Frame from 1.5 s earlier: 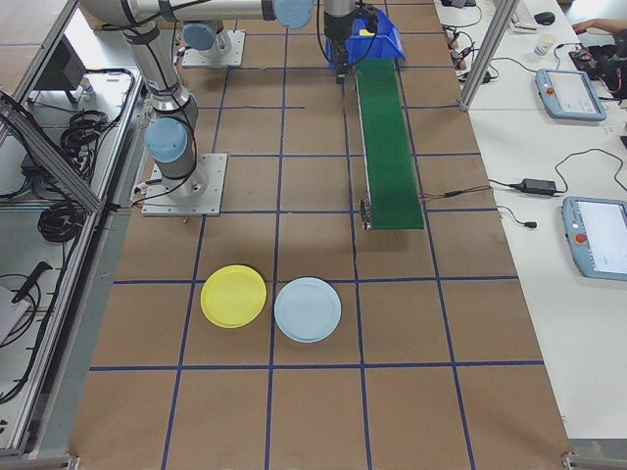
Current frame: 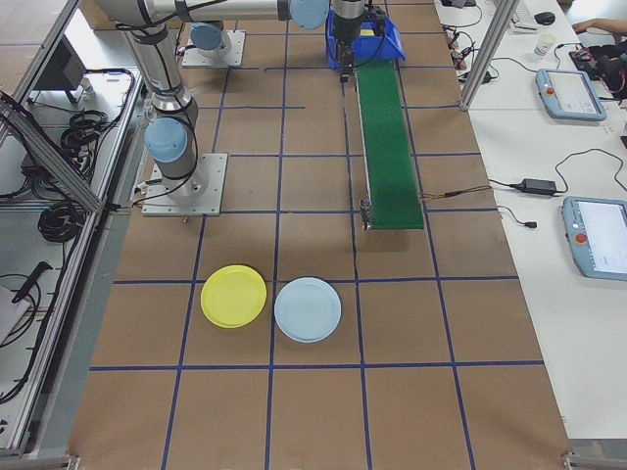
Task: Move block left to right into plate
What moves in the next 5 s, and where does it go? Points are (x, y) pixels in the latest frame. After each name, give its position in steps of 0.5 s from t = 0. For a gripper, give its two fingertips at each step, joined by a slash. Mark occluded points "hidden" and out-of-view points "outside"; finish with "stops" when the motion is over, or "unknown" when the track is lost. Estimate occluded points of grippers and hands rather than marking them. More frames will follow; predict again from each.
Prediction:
purple block: hidden hidden hidden hidden hidden (376, 17) (369, 43) (370, 56) (372, 65) (373, 71) (374, 77)
robot's left gripper: (356, 6)/(357, 19) (352, 23)/(352, 36) (349, 41)/(349, 48) (354, 31)/(355, 37) (377, 4)/(377, 9) (387, 15)/(387, 20) (379, 42)/(379, 47) (374, 43)/(374, 55) (379, 34)/(379, 47) (378, 3)/(381, 17) outside/(373, 7)
robot's right gripper: (340, 61)/(344, 82) (339, 63)/(343, 82) (338, 65)/(342, 84) (337, 65)/(341, 84) (337, 66)/(341, 85) (335, 68)/(340, 87) (335, 68)/(339, 87) (335, 69)/(339, 88) (336, 70)/(340, 89) (341, 76)/(344, 96) (350, 96)/(347, 120)

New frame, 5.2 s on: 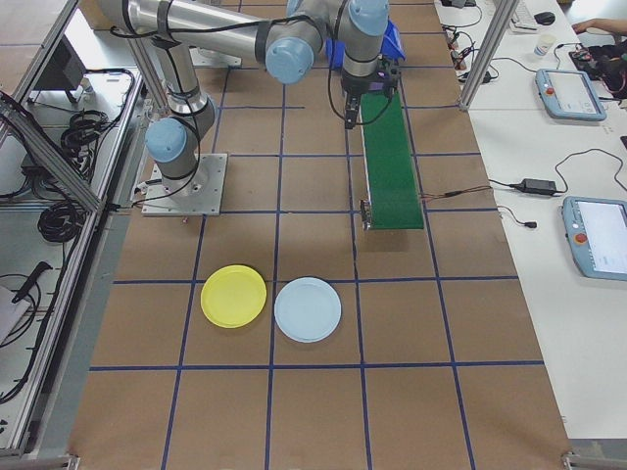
purple block: (374, 79) hidden hidden hidden hidden hidden hidden hidden (382, 130) (383, 136) (384, 143)
yellow block: hidden hidden hidden hidden (368, 28) (372, 32) (378, 38) (385, 44) (387, 54) (386, 65) (387, 70)
robot's left gripper: outside/(372, 12) (369, 11)/(373, 22) (370, 22)/(373, 32) (371, 32)/(372, 42) (370, 42)/(370, 45) (372, 10)/(372, 14) outside (395, 35)/(395, 42) (386, 46)/(386, 58) (369, 14)/(369, 29) outside
robot's right gripper: (353, 101)/(349, 128) (358, 112)/(355, 141) (355, 117)/(354, 147) (354, 118)/(356, 148) (353, 122)/(359, 151) (363, 138)/(369, 168) (370, 141)/(378, 170) (373, 143)/(383, 171) (369, 147)/(375, 177) (374, 154)/(374, 185) (384, 171)/(378, 200)

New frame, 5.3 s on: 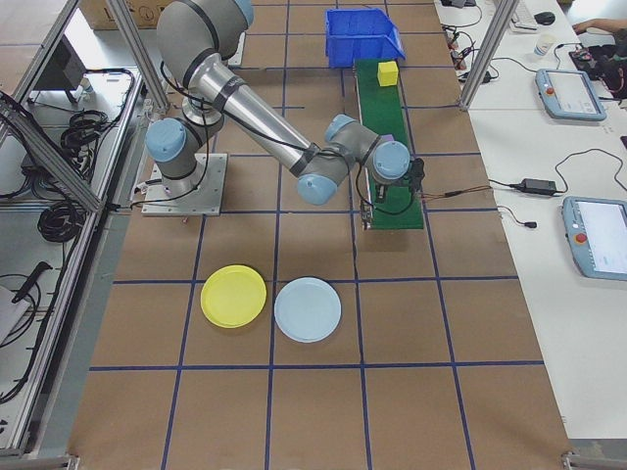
purple block: (385, 147) hidden hidden hidden hidden (390, 190) (391, 196) (383, 213) (349, 251) (315, 290) (299, 300)
yellow block: (388, 73) (389, 80) (390, 85) (391, 91) (392, 96) (393, 102) (393, 108) (394, 114) (395, 121) (397, 128) (397, 135)
robot's right gripper: (385, 165)/(380, 194) (387, 159)/(383, 187) (391, 158)/(390, 187) (390, 162)/(392, 190) (390, 163)/(392, 191) (389, 168)/(390, 195) (388, 189)/(389, 199) (386, 209)/(387, 217) (353, 254)/(352, 263) (309, 278)/(305, 310) (303, 281)/(298, 313)

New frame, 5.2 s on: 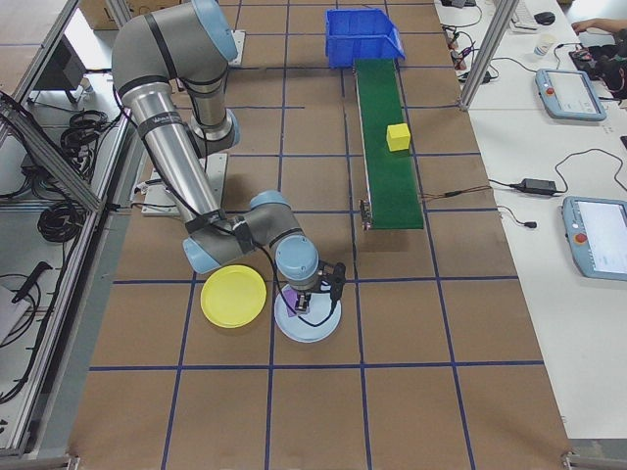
yellow block: (398, 137) (399, 144) (400, 151) (402, 159) (403, 168) (404, 175) (403, 185) (399, 196) (332, 233) (268, 269) (227, 283)
robot's right gripper: (312, 274)/(306, 306) (357, 223)/(352, 253) (390, 162)/(386, 191) (403, 150)/(401, 178) (406, 152)/(405, 180) (406, 159)/(406, 186) (405, 179)/(405, 187) (396, 197)/(397, 203) (324, 227)/(324, 235) (264, 266)/(262, 276) (235, 270)/(225, 301)

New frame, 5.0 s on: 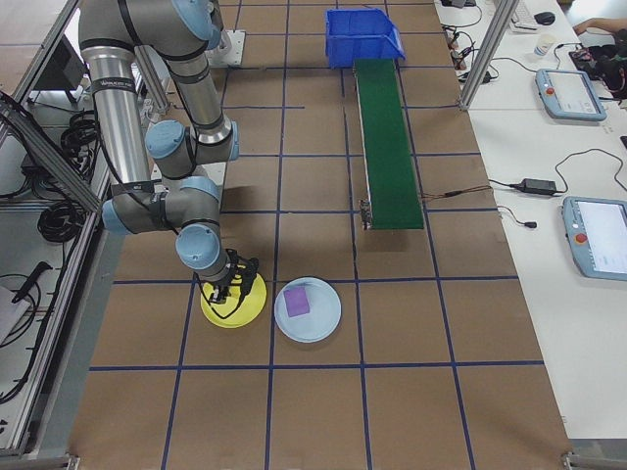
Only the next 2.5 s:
robot's right gripper: (235, 270)/(224, 300) (244, 261)/(232, 291) (285, 205)/(278, 235) (321, 116)/(320, 138) (339, 59)/(333, 79) (328, 60)/(325, 80)

